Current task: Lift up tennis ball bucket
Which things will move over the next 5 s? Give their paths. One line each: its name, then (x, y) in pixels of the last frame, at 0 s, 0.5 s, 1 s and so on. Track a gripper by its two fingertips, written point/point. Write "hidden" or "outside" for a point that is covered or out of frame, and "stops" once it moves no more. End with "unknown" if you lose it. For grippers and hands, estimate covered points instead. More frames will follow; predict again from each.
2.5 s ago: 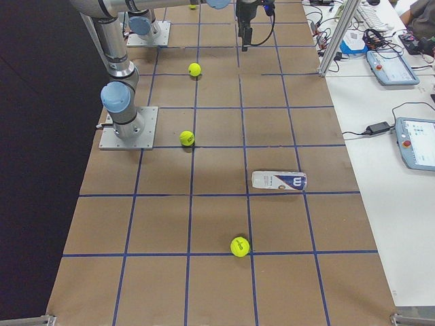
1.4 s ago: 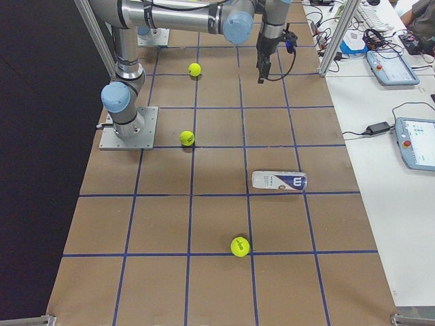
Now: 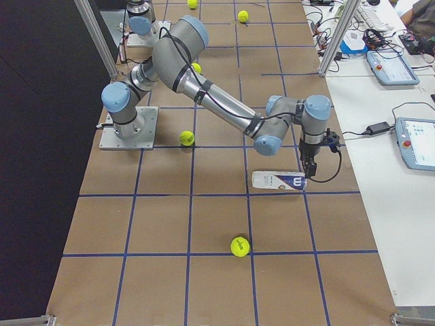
white and blue tennis ball can: (279, 181) (279, 181) (279, 180) (273, 148) (266, 116) (263, 93) (260, 79) (251, 67) (245, 63) stops
robot's right gripper: (303, 161)/(307, 178) (301, 169)/(305, 186) (298, 171)/(301, 189) (297, 172)/(299, 186) (288, 122)/(292, 135) (273, 77)/(282, 85) (261, 61)/(272, 66) (247, 56)/(258, 56) (237, 52)/(247, 51) (232, 51)/(245, 49) (239, 53)/(255, 52)

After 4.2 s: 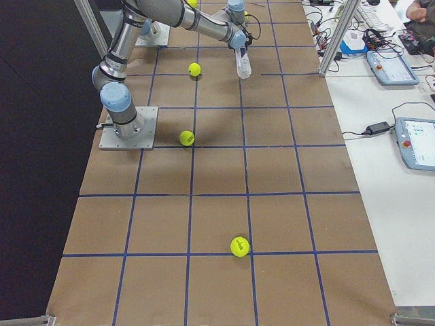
robot's left gripper: outside outside outside outside outside outside outside outside (245, 16)/(246, 19) (245, 32)/(248, 32) (248, 43)/(250, 43)
robot's right gripper: (234, 51)/(245, 49) (233, 51)/(248, 49) (245, 56)/(261, 57) (244, 63)/(260, 72) (237, 54)/(248, 67) (231, 47)/(233, 62) (225, 49)/(223, 63) (225, 51)/(225, 64) stops

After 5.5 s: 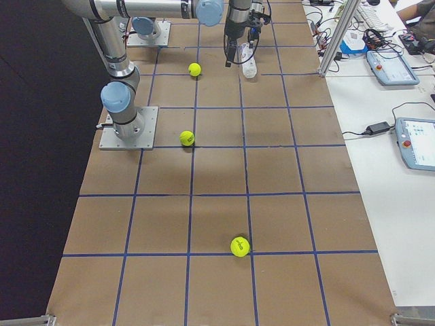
white and blue tennis ball can: (249, 60) (249, 53) (249, 45) (253, 42) (258, 40) (263, 39) stops
robot's left gripper: (248, 47)/(250, 46) (251, 42)/(252, 41) (253, 21)/(253, 20) (260, 11)/(260, 11) (264, 20)/(264, 21) (263, 27)/(263, 28) (263, 33)/(263, 33) (263, 34)/(263, 34) (263, 26)/(262, 30) outside/(255, 8) outside

